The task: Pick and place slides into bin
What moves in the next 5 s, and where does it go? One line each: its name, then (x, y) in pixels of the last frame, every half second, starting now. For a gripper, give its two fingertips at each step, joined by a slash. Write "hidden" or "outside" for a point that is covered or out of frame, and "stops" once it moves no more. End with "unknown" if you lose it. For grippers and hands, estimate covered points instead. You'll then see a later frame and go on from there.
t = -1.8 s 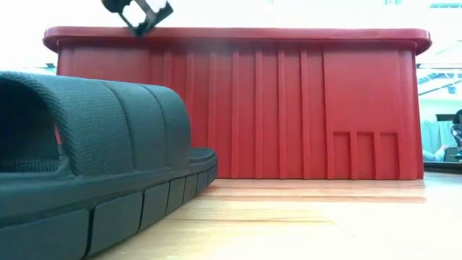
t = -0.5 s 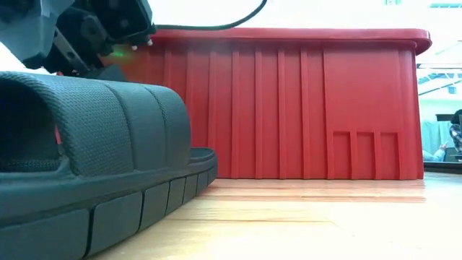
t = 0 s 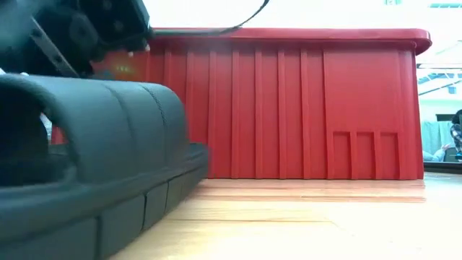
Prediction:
black slide sandal: (90, 162) (80, 160) (76, 148) (72, 97) hidden hidden hidden hidden hidden hidden hidden
left gripper: (105, 142)/(45, 131) (92, 152)/(46, 139) (84, 133)/(66, 125) (84, 78)/(68, 72) outside outside outside outside outside outside outside

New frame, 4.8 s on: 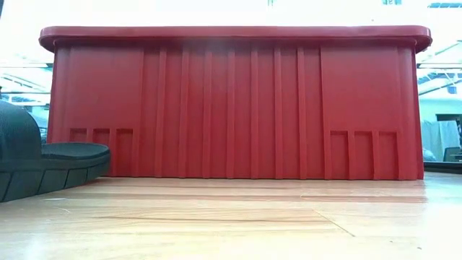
black slide sandal: hidden hidden hidden hidden hidden hidden hidden (218, 3) (224, 16) (250, 42) hidden
right gripper: outside outside outside outside outside outside outside (242, 0)/(249, 3) (232, 16)/(237, 26) (254, 38)/(258, 46) (278, 67)/(284, 73)

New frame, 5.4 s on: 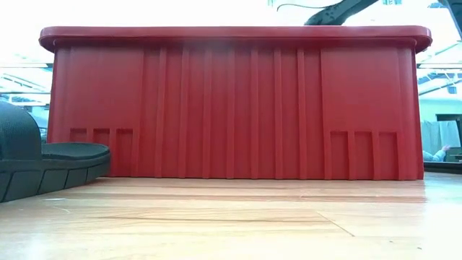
right gripper: (287, 88)/(295, 92) (290, 95)/(298, 100) (293, 103)/(302, 107) (296, 110)/(306, 114) (291, 105)/(306, 112) (286, 101)/(306, 109) (282, 97)/(306, 107) (265, 68)/(287, 82) (248, 39)/(269, 58) (232, 9)/(250, 33) outside

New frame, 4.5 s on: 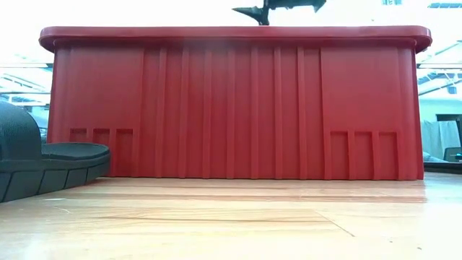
left gripper: outside outside outside outside outside outside (61, 34)/(36, 34) (54, 95)/(10, 98) (44, 119)/(3, 124) (33, 120)/(3, 126) (31, 119)/(8, 123)

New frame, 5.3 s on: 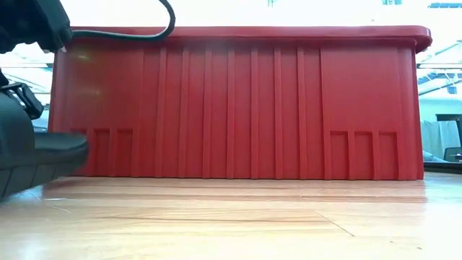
black slide sandal: (29, 149) (29, 90) (58, 10) hidden hidden (182, 2) hidden hidden hidden (185, 1) (184, 14)
left gripper: (30, 118)/(12, 121) (13, 51)/(1, 52) outside outside outside outside outside outside outside outside (179, 9)/(157, 12)

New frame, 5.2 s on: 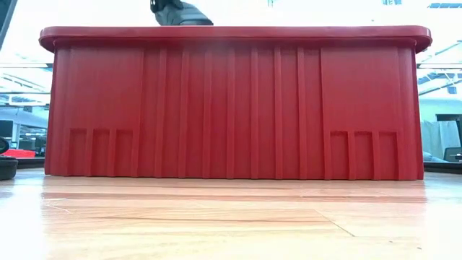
black slide sandal: (184, 22) (193, 40) hidden hidden hidden hidden hidden hidden hidden hidden hidden
left gripper: (179, 9)/(157, 12) (192, 29)/(179, 30) (198, 52)/(185, 53) (204, 71)/(191, 72) (202, 83)/(189, 84) (198, 94)/(185, 95) (193, 99)/(180, 101) (189, 98)/(175, 100) (195, 98)/(169, 100) (198, 98)/(166, 100) (203, 90)/(171, 92)

